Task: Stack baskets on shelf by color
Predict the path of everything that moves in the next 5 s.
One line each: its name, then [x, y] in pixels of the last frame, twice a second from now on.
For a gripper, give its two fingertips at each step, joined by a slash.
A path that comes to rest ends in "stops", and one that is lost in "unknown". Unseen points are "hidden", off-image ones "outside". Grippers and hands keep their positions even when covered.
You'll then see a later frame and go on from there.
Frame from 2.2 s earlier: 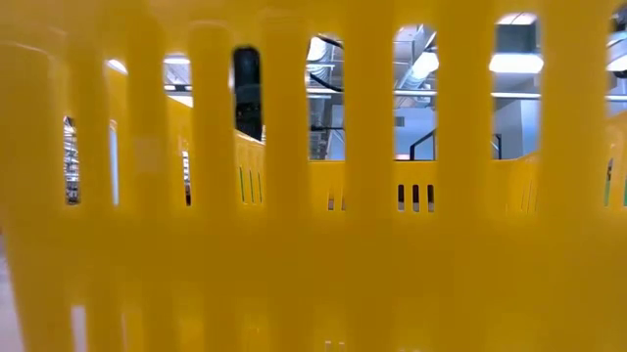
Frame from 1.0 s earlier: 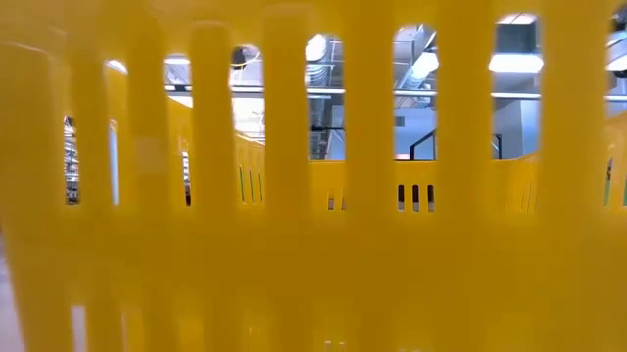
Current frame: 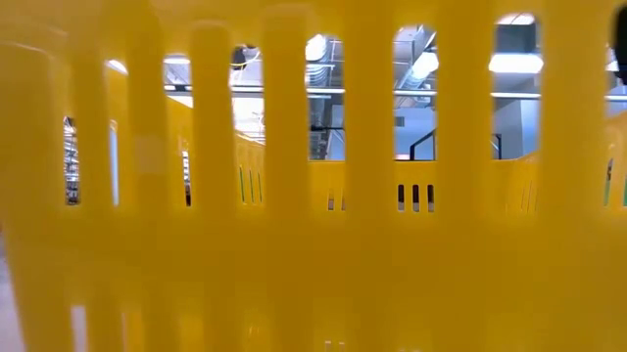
green plastic basket: [588, 190] [588, 190] [588, 190] [588, 190] [588, 190] [550, 192] [454, 197] [408, 176] [408, 124] [427, 49] [447, 9]
right gripper: [600, 88]/[625, 86] [589, 128]/[624, 124] [576, 152]/[617, 151] [577, 165]/[617, 165] [590, 178]/[615, 178] [561, 183]/[570, 182] [465, 185]/[473, 186] [431, 165]/[438, 166] [441, 114]/[448, 114] [458, 38]/[465, 38] outside

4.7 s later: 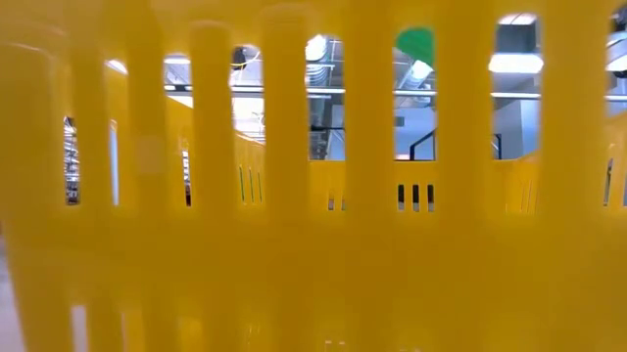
green plastic basket: [435, 20] [456, 2] [433, 19] [413, 23] [403, 14] [401, 13] [400, 12] [396, 10] [382, 5] [372, 4] [351, 8]
left gripper: outside outside outside outside outside [342, 39]/[355, 11] [350, 36]/[362, 15] [357, 33]/[366, 19] [353, 29]/[359, 23] [349, 27]/[354, 23] [329, 30]/[334, 26]
right gripper: [464, 8]/[471, 8] outside outside [455, 8]/[461, 8] [449, 2]/[456, 2] [448, 2]/[457, 2] [447, 2]/[460, 2] [446, 2]/[462, 2] outside outside outside

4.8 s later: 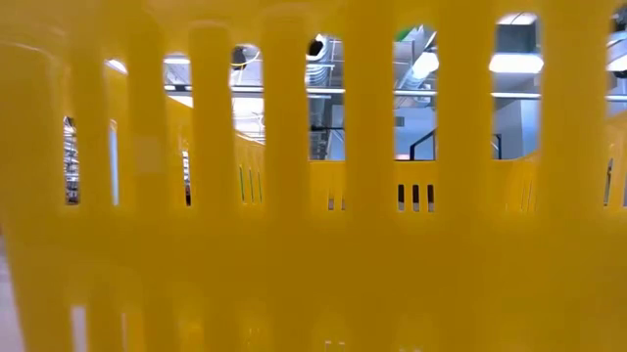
green plastic basket: [365, 3] [330, 16] [294, 29] [269, 42] [257, 70] [257, 101] [266, 131] [269, 140] [270, 157] [270, 167] [269, 174]
left gripper: [346, 25]/[351, 22] [303, 37]/[308, 34] [261, 48]/[266, 46] [237, 57]/[242, 55] [240, 80]/[246, 78] [249, 98]/[255, 97] [255, 117]/[261, 116] [256, 127]/[262, 126] [261, 149]/[267, 148] [262, 156]/[271, 155] [255, 147]/[280, 146]
right gripper: outside outside outside outside [486, 43]/[490, 41] [470, 45]/[475, 43] [462, 46]/[467, 44] stops

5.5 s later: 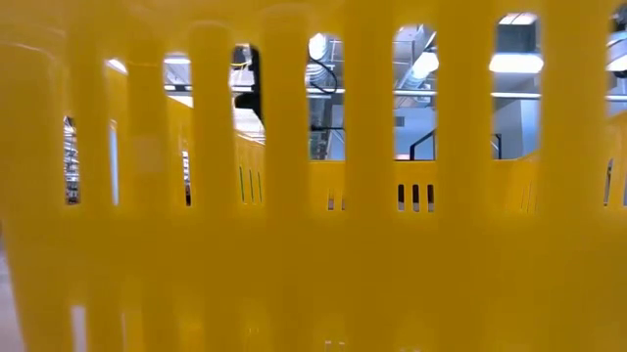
left gripper: [266, 132]/[292, 129] [272, 137]/[291, 135] [272, 131]/[284, 129] [269, 129]/[277, 128] [263, 133]/[270, 132] [248, 141]/[255, 139] [249, 151]/[255, 149] [262, 159]/[268, 158] [268, 148]/[274, 147] [263, 108]/[269, 107] [255, 84]/[262, 83]

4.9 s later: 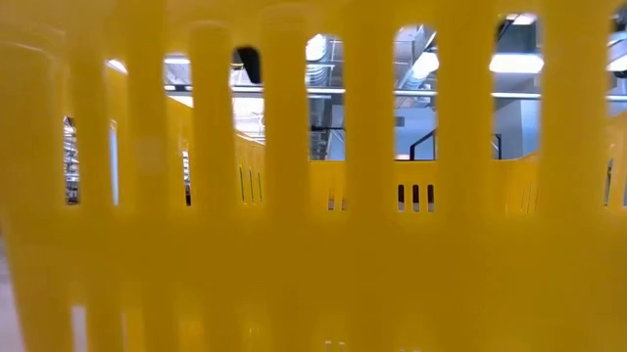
yellow plastic basket: [323, 181] [323, 181] [323, 181] [331, 180] [371, 155] [351, 90] [348, 99] [341, 129] [342, 147] [338, 154] [344, 156]
left gripper: [255, 84]/[262, 83] outside outside [234, 166]/[315, 176] [321, 160]/[329, 162] [328, 68]/[334, 68] [322, 92]/[327, 92] [318, 125]/[323, 125] [321, 143]/[326, 143] [318, 145]/[325, 145] [328, 126]/[342, 124]

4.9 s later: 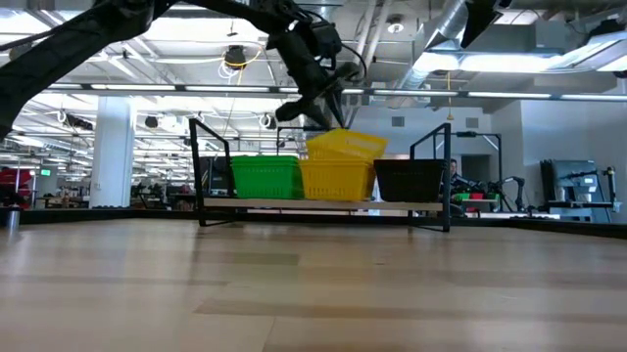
yellow plastic basket: [345, 154] [340, 160] [340, 160] [340, 160] [340, 162] [338, 168] [338, 173] stops
left gripper: [329, 128]/[344, 127] [324, 118]/[337, 110] [350, 109]/[357, 104] [357, 135]/[361, 133] [354, 144]/[358, 142] [356, 147]/[360, 145] [359, 117]/[362, 115] [352, 116]/[356, 114] [334, 105]/[338, 104] [311, 71]/[316, 70] [288, 38]/[293, 37]
right gripper: [460, 46]/[465, 45] [460, 46]/[465, 45] [460, 46]/[465, 45] [460, 47]/[465, 46] [460, 47]/[465, 46] [460, 47]/[465, 46] [462, 48]/[467, 47] [463, 48]/[468, 48] [474, 70]/[479, 70] [492, 107]/[498, 108] [510, 145]/[516, 145]

